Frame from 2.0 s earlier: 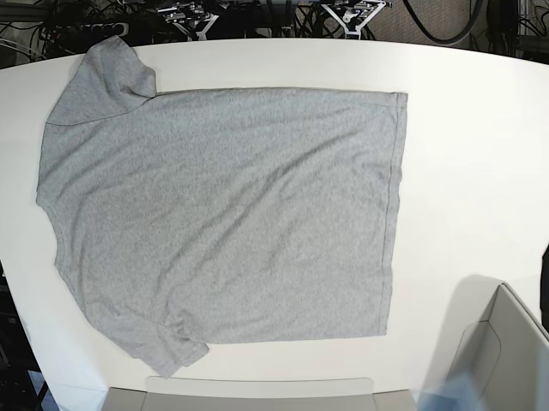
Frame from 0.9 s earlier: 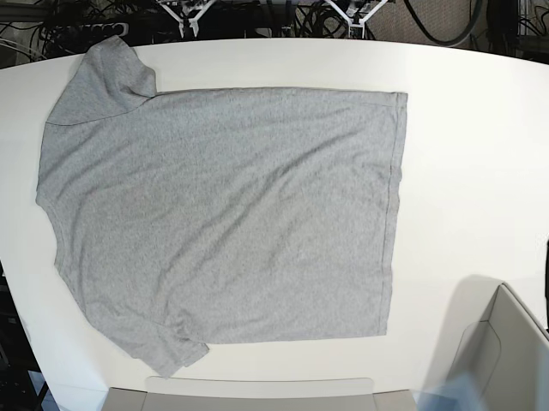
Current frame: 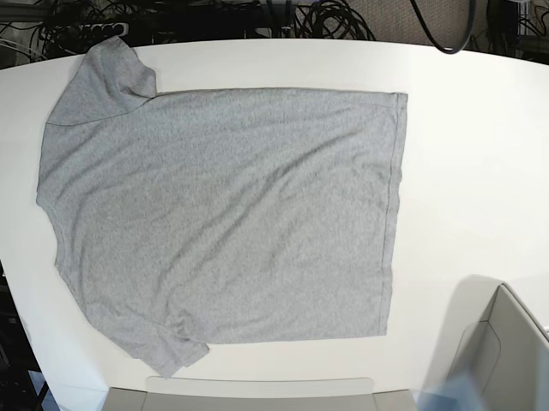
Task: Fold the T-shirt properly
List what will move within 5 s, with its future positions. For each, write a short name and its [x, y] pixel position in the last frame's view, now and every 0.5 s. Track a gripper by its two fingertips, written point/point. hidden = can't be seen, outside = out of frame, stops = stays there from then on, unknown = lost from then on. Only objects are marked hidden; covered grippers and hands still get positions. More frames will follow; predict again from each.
robot's left gripper: outside outside [398, 28]/[391, 28] [398, 65]/[391, 64] [395, 77]/[388, 77] [393, 82]/[387, 82] [394, 96]/[388, 96] [399, 110]/[388, 112] [410, 102]/[402, 104] [382, 95]/[374, 96] [379, 96]/[378, 96]
robot's right gripper: outside outside [137, 33]/[136, 34] [89, 59]/[77, 55] [78, 77]/[72, 69] [61, 84]/[56, 74] [77, 97]/[72, 87] [76, 91]/[70, 82] [78, 90]/[72, 81] [86, 90]/[80, 81] [88, 81]/[87, 81]

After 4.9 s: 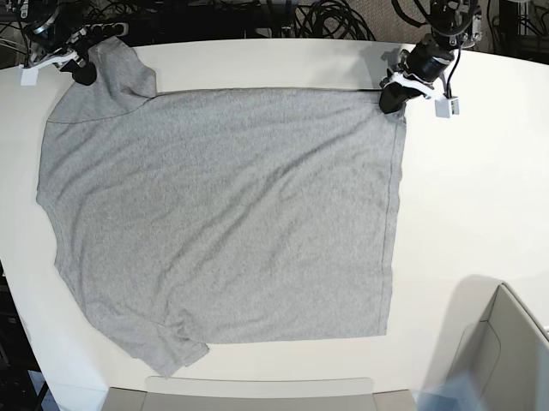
grey T-shirt: [214, 211] [217, 200] [218, 199] [219, 218] [220, 232] [222, 243] [223, 248] [224, 251] stops
robot's left gripper: [379, 101]/[378, 101] [386, 82]/[385, 82] [384, 84]/[383, 84] [394, 114]/[393, 114] [386, 147]/[385, 148] [397, 186]/[396, 187] [400, 208]/[399, 208] [400, 214]/[399, 215] [393, 222]/[392, 223] [399, 225]/[388, 232] [396, 214]/[385, 220]
robot's right gripper: [88, 84]/[88, 83] [69, 83]/[69, 83] [68, 92]/[67, 92] [41, 131]/[40, 131] [32, 163]/[31, 162] [41, 195]/[40, 195] [63, 213]/[62, 213] [61, 230]/[61, 230] [63, 237]/[62, 237] [65, 245]/[52, 242] [33, 247]/[17, 243]

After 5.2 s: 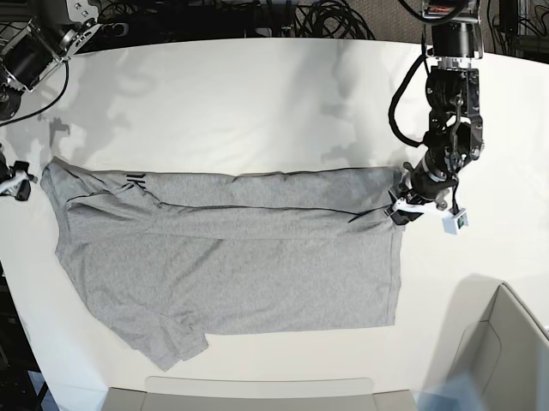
grey T-shirt: [225, 253] [225, 253] [225, 253] [225, 253] [228, 250] [233, 246] [238, 242] [254, 219] [270, 195] [278, 171] [277, 159]
robot's left gripper: [396, 211]/[385, 217] [396, 202]/[385, 208] [406, 193]/[396, 200] [411, 174]/[404, 180] [391, 179]/[384, 184] [391, 180]/[389, 181] [419, 169]/[418, 170] [443, 135]/[442, 135] [456, 97]/[454, 98] [461, 73]/[460, 73] [468, 58]/[467, 59]
robot's right gripper: [26, 197]/[10, 192] [52, 166]/[40, 159] [62, 182]/[51, 175] [74, 192]/[62, 186] [74, 192]/[61, 185] [72, 200]/[69, 199] [75, 182]/[73, 181] [101, 149]/[98, 149] [107, 117]/[104, 117] [108, 95]/[105, 95] [95, 83]/[93, 83]

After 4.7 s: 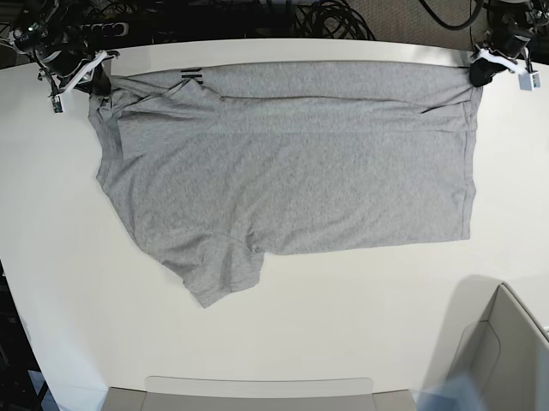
grey T-shirt: [280, 162] [274, 157] [264, 153] [264, 153] [263, 152] [263, 152] [263, 152] [261, 143] stops
robot's left gripper: [467, 61]/[466, 61] [470, 59]/[465, 61] [473, 61]/[466, 62] [479, 67]/[472, 67] [479, 70]/[472, 70] [448, 162]/[440, 161] [426, 167]/[417, 166] stops
robot's right gripper: [100, 86]/[97, 86] [93, 89]/[86, 89] [88, 83]/[76, 84] [85, 79]/[64, 81] [65, 104]/[43, 104] [117, 218]/[94, 224] [180, 212]/[161, 219] [158, 169]/[138, 176] [148, 253]/[127, 261] [166, 241]/[148, 247] [175, 238]/[158, 242]

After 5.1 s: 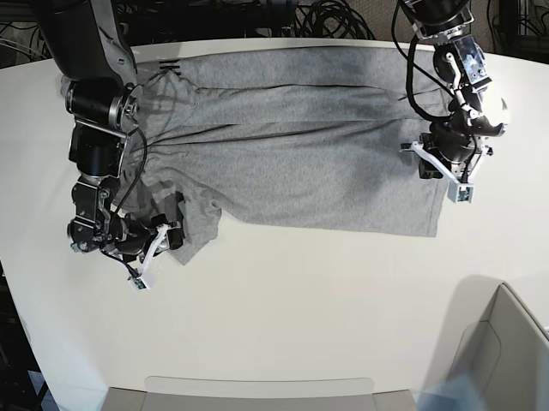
grey T-shirt: [260, 142] [260, 142] [260, 142] [260, 142] [260, 143] [260, 147] [260, 152] [260, 153] [260, 150] [259, 139] [258, 129]
robot's left gripper: [426, 166]/[417, 164] [453, 218]/[435, 216] [440, 216]/[424, 213] [431, 218]/[415, 215] [405, 219]/[402, 219] [413, 222]/[411, 222] [421, 224]/[419, 224] [441, 233]/[440, 233] [451, 210]/[450, 210] [463, 196]/[461, 196] [464, 175]/[463, 174]
robot's right gripper: [178, 235]/[161, 240] [177, 235]/[161, 239] [177, 234]/[160, 239] [177, 234]/[161, 238] [170, 236]/[168, 237] [167, 262]/[167, 262] [163, 284]/[162, 284] [152, 284]/[151, 284] [135, 271]/[134, 271] [125, 249]/[124, 250] [119, 220]/[118, 221]

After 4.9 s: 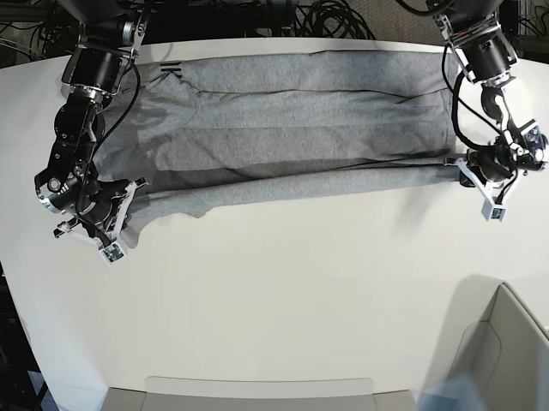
grey T-shirt: [258, 131] [257, 121] [258, 116] [259, 111] [259, 109] [258, 108] [258, 108] [258, 108] [260, 112] [264, 119] [277, 121]
robot's left gripper: [460, 174]/[458, 174] [455, 155]/[453, 154] [456, 138]/[454, 137] [461, 123]/[459, 122] [450, 105]/[448, 105] [479, 110]/[461, 104] [497, 103]/[470, 101] [473, 100]/[446, 97] [456, 90]/[431, 89] [428, 105]/[415, 105] [453, 108]/[450, 108]
robot's right gripper: [120, 226]/[119, 226] [82, 198]/[81, 199] [83, 169]/[82, 170] [87, 149]/[86, 150] [84, 134]/[83, 134] [90, 128]/[69, 136] [91, 130]/[71, 138] [91, 129]/[71, 136] [97, 125]/[77, 133] stops

